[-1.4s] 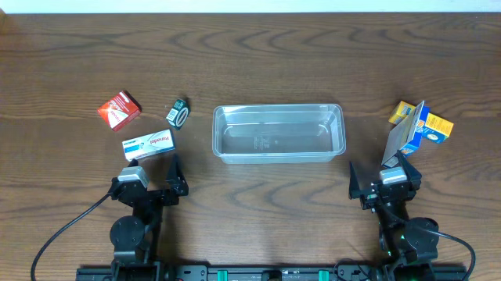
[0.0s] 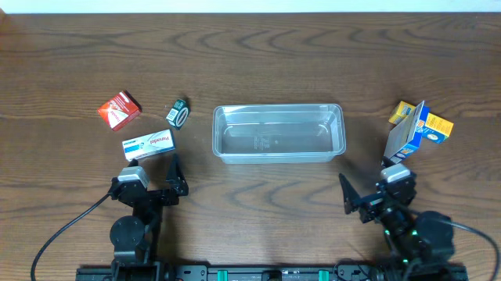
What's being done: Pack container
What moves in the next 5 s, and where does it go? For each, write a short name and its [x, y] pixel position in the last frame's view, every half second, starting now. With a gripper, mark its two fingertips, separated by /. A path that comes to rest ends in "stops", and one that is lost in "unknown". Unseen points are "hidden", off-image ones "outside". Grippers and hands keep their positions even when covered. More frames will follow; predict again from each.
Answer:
robot's right gripper: [343, 173]/[384, 159] [340, 173]/[379, 162] [360, 162]/[400, 176] [364, 161]/[404, 174] [368, 151]/[408, 158] [383, 123]/[423, 131] [408, 120]/[442, 133] [411, 119]/[430, 126] [410, 117]/[420, 121] [409, 115]/[422, 120] [413, 115]/[416, 116]

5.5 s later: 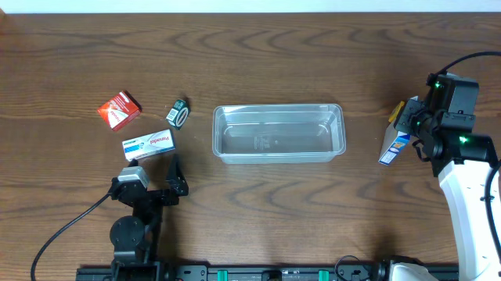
blue KoolFever box: [400, 131] [400, 130] [395, 128] [394, 111] [384, 104] [362, 109] [344, 114] [341, 115] [339, 116] [338, 118] [337, 122]
robot's right gripper: [414, 111]/[414, 111] [409, 109]/[409, 109] [408, 109]/[408, 109] [417, 92]/[417, 92] [384, 75]/[384, 75] [354, 79]/[354, 79] [353, 90]/[353, 90] [349, 91]/[349, 91] [348, 91]/[348, 91] [342, 95]/[342, 95] [337, 95]/[343, 95]

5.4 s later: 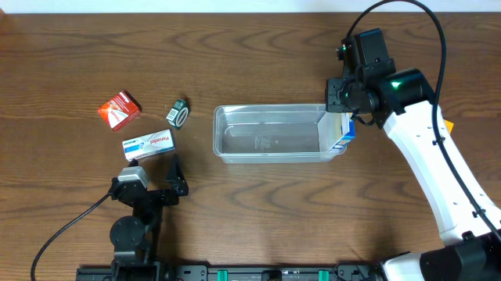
blue KoolFever box: [337, 125] [336, 125] [335, 125] [334, 125] [316, 128] [289, 135] [285, 137] stops
robot's right gripper: [334, 95]/[345, 95] [358, 100]/[366, 100] [360, 111]/[365, 111] [354, 113]/[354, 113] [333, 107]/[333, 107] [325, 110]/[325, 110] [306, 113]/[307, 113] [266, 123]/[270, 122] [241, 124]/[247, 123] [240, 132]/[247, 132] [239, 137]/[251, 137]

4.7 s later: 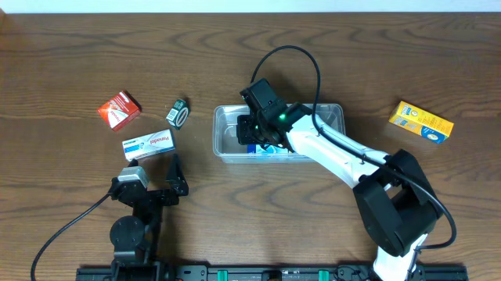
blue KoolFever box: [285, 137] [285, 137] [288, 137] [293, 137] [297, 137] stops
robot's right gripper: [239, 132]/[249, 132] [238, 136]/[252, 137] [235, 137]/[257, 137] [233, 138]/[263, 138] [232, 139]/[265, 137] [233, 116]/[270, 111] [376, 78]/[417, 94] [417, 112]/[453, 136] [419, 85]/[458, 98] [405, 104]/[443, 99] [400, 121]/[437, 117]

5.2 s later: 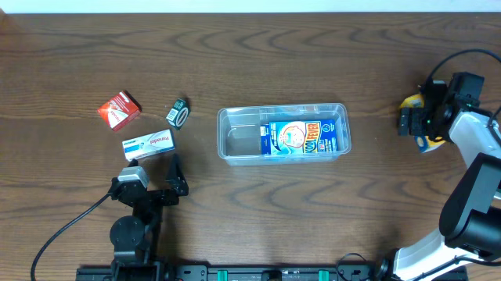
yellow box: [423, 123] [420, 126] [419, 126] [418, 126] [413, 91] [352, 98] [306, 104] [303, 110] [297, 118] [292, 127] [290, 130]
robot's right gripper: [400, 123]/[434, 125] [404, 126]/[428, 133] [412, 126]/[426, 133] [415, 130]/[423, 134] [407, 96]/[415, 100] [318, 105]/[327, 102] [312, 118]/[321, 113] [311, 122]/[320, 113] [306, 129]/[312, 120] [299, 139]/[308, 125] [300, 137]/[310, 120]

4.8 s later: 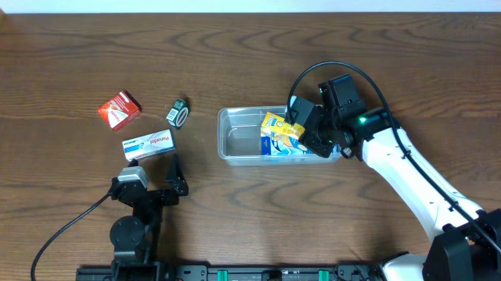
yellow box: [290, 130] [290, 130] [290, 129] [290, 128] [293, 124] [294, 122] [294, 122] [294, 122] [294, 122] [298, 122] [307, 122]
robot's right gripper: [301, 140]/[310, 124] [290, 136]/[299, 125] [278, 138]/[278, 138] [283, 141]/[283, 141] [298, 134]/[298, 134] [309, 129]/[309, 129] [276, 130]/[276, 130] [262, 119]/[262, 119] [259, 120]/[259, 120] [262, 120]/[262, 120] [272, 120]/[272, 120]

